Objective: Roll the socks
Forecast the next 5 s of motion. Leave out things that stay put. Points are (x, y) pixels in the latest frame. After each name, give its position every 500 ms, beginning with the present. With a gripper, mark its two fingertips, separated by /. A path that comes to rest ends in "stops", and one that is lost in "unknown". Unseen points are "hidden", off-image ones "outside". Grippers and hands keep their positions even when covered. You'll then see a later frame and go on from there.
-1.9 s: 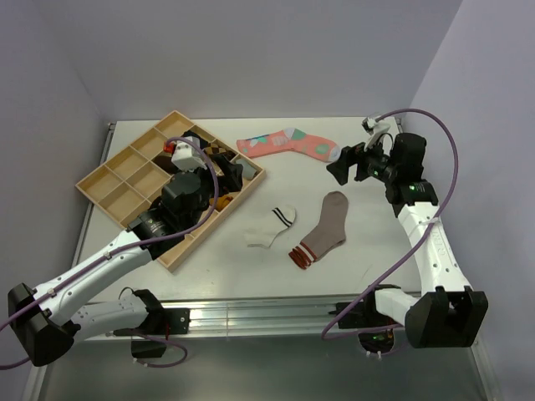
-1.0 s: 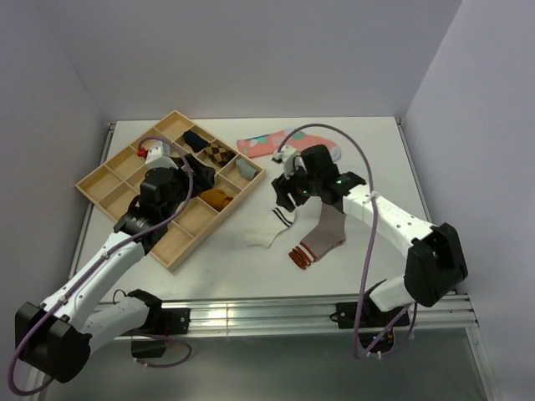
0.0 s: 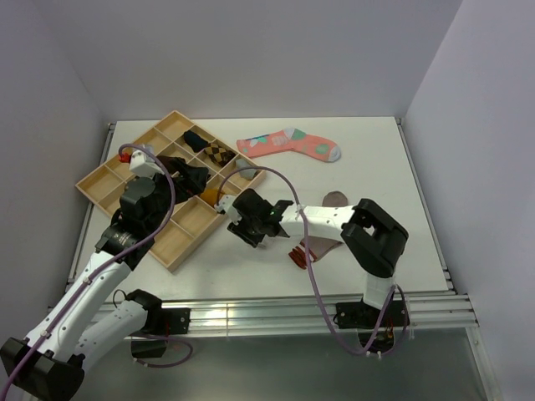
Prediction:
white sock with black stripes: (271, 226) (271, 226) (271, 226) (271, 226) (272, 229) (279, 235) (283, 235) (286, 234) stops
robot's left gripper: (182, 177)/(205, 168) (182, 179)/(205, 170) (182, 179)/(206, 170) (183, 179)/(206, 170) (184, 180)/(207, 171) (198, 191)/(208, 188) (230, 216)/(236, 217) (256, 231)/(261, 234) (267, 236)/(271, 240) (270, 238)/(274, 243) (270, 240)/(274, 245)
robot's right gripper: (246, 241)/(251, 233) (246, 243)/(250, 237) (246, 247)/(250, 239) (246, 249)/(252, 240) (248, 246)/(249, 244) (262, 249)/(263, 249) (269, 249)/(269, 249) (271, 247)/(271, 247) (273, 245)/(273, 245) stops

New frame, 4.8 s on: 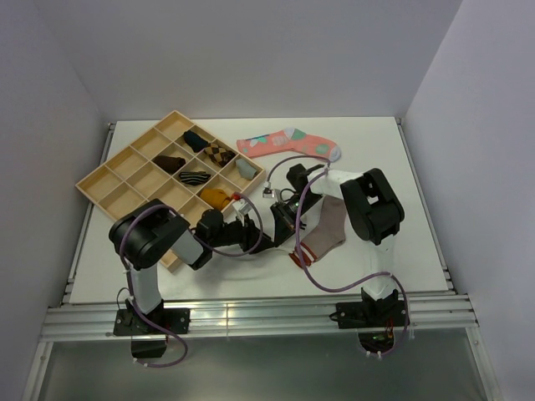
white sock with black stripes: (288, 233) (288, 233) (288, 233) (288, 233) (288, 233) (288, 233) (288, 233) (288, 233) (289, 232) (289, 229) (285, 221)
robot's right gripper: (275, 245)/(275, 245) (276, 244)/(276, 244) (277, 243)/(277, 243) (277, 244)/(277, 244) (277, 244)/(277, 244) (277, 244)/(277, 244) (278, 244)/(278, 244) (278, 244)/(278, 244) (279, 244)/(279, 244) (278, 240)/(282, 239) (295, 225)/(300, 223)

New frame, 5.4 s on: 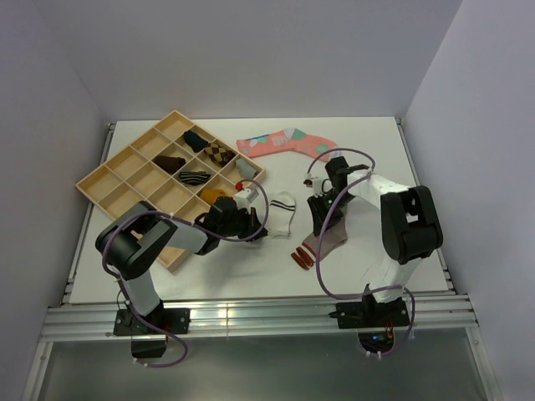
white sock with black stripes: (281, 216) (281, 217) (283, 226) (284, 226) (284, 226) (282, 225) (279, 224) (282, 224) (286, 228) (291, 230) (295, 231)
brown sock with red cuff: (325, 231) (334, 228) (341, 223) stops
robot's left gripper: (267, 232)/(267, 232) (268, 236)/(268, 236) (272, 246)/(272, 246) (277, 246)/(277, 246) (278, 246)/(278, 246) (278, 246)/(278, 246) (277, 245)/(277, 245) (271, 236)/(277, 237) (277, 243)/(283, 247) (282, 242)/(288, 247) (286, 245)/(292, 251)
robot's right gripper: (315, 234)/(319, 233) (332, 231)/(336, 230) (325, 216)/(330, 212) (295, 237)/(297, 230) (285, 244)/(287, 236) (284, 247)/(286, 241) (285, 247)/(285, 247) (289, 244)/(289, 244) (291, 245)/(291, 245) (294, 246)/(294, 246) (295, 246)/(295, 246)

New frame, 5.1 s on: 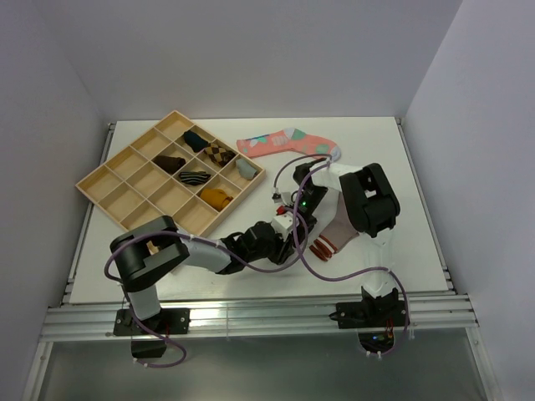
white sock with black stripes: (296, 231) (297, 231) (298, 231) (298, 232) (297, 233) (289, 234) (285, 235) (284, 235) hidden hidden (283, 232)
robot's left gripper: (287, 244)/(294, 251) (289, 243)/(295, 249) (290, 244)/(291, 246) (296, 249)/(296, 249) (289, 252)/(289, 252) (279, 253)/(279, 253) (279, 255)/(279, 255) (279, 256)/(279, 256) (280, 257)/(280, 257) (278, 257)/(281, 256) (279, 249)/(280, 248)
robot's right gripper: (296, 246)/(296, 246) (296, 246)/(296, 246) (298, 245)/(298, 245) (299, 236)/(303, 234) (313, 220)/(319, 216) (317, 220)/(321, 215) (300, 248)/(301, 238) (292, 258)/(291, 247) (284, 261)/(282, 251) (286, 258)/(286, 253) (291, 255)/(291, 249)

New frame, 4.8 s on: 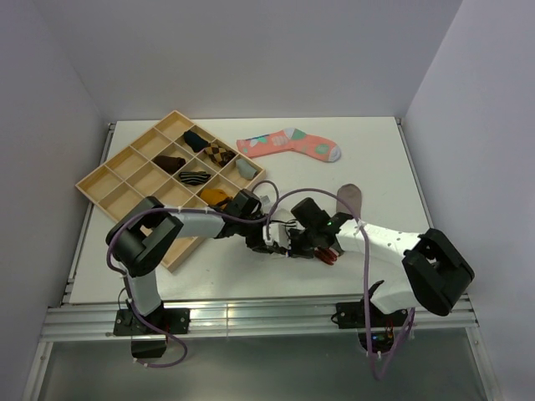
white sock with black stripes: (283, 232) (283, 232) (283, 234) (283, 237) (283, 238) (283, 238) (281, 240) (284, 244) (290, 247) (293, 248) (294, 248)
robot's left gripper: (276, 252)/(279, 251) (282, 248)/(282, 248) (281, 253)/(281, 253) (279, 257)/(279, 257) (279, 257)/(279, 257) (278, 259)/(278, 259) (275, 259)/(275, 258) (273, 249)/(274, 248) (280, 248)/(285, 249) (292, 254)/(298, 259) (295, 258)/(301, 262)
robot's right gripper: (291, 256)/(291, 252) (290, 255)/(290, 245) (290, 257)/(288, 247) (287, 261)/(285, 251) (285, 266)/(283, 256) (286, 264)/(284, 256) (286, 261)/(285, 259) (292, 260)/(292, 259) (299, 264)/(299, 264) stops

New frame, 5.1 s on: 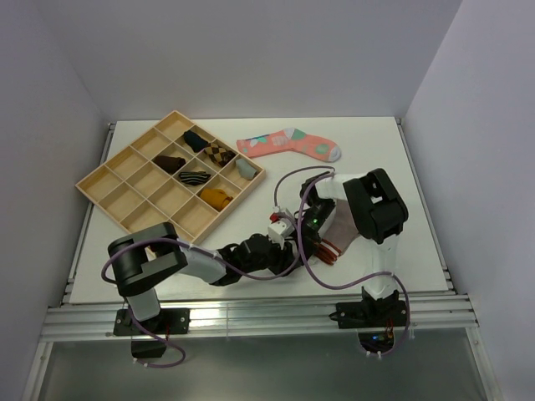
white sock with black stripes: (294, 248) (295, 246) (293, 243) (288, 241) (282, 252) (282, 255) (282, 255) (282, 255) (282, 255) (284, 257) (287, 255)
brown sock with red cuff: (343, 224) (343, 224) (345, 225) (349, 226) (354, 220) stops
robot's left gripper: (295, 259)/(300, 263) (299, 260)/(299, 260) (294, 252)/(294, 252) (285, 256)/(285, 256) (278, 268)/(278, 268) (279, 270)/(279, 270) (280, 271)/(280, 271) (280, 271)/(280, 271) (278, 270)/(279, 269) (271, 249)/(272, 248) (265, 242)/(267, 242)
robot's right gripper: (301, 263)/(301, 263) (303, 264)/(303, 261) (314, 249)/(315, 245) (328, 250)/(331, 246) (330, 226)/(333, 219) (300, 261)/(298, 252) (291, 278)/(288, 270) (287, 274)/(284, 266) (284, 270)/(284, 269) (291, 273)/(291, 272) (296, 267)/(296, 266)

